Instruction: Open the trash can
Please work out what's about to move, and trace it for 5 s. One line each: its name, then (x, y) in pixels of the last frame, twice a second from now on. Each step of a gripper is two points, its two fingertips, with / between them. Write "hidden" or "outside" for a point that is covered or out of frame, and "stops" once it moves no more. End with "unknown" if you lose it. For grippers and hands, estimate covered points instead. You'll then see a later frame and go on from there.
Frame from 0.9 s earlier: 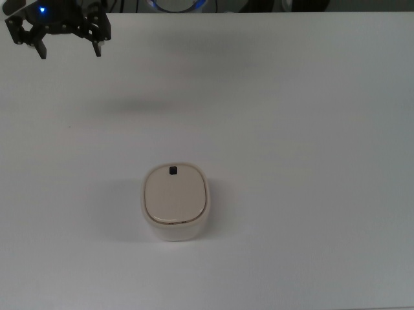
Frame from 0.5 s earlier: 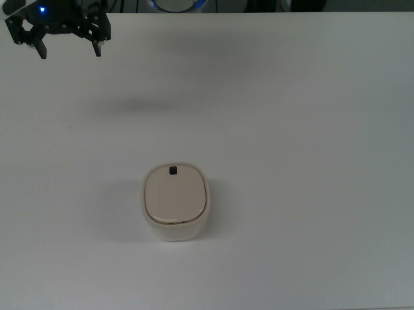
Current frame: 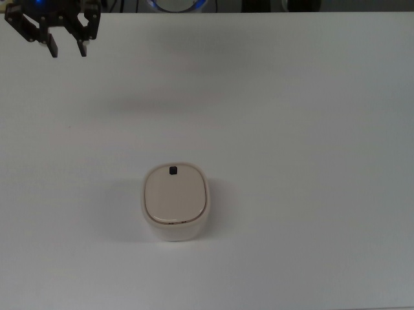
beige trash can lid: (175, 194) (175, 194) (175, 194) (175, 194) (175, 194) (175, 194) (175, 195) (175, 202) (176, 207) stops
gripper: (56, 54)/(85, 53) (84, 47)/(85, 47) (115, 76)/(116, 76) (150, 142)/(150, 142) (177, 169)/(178, 169) (174, 181)/(175, 181) (171, 181)/(171, 181) (142, 131)/(147, 130) (84, 79)/(118, 76) (65, 70)/(117, 67) (65, 73)/(116, 70)

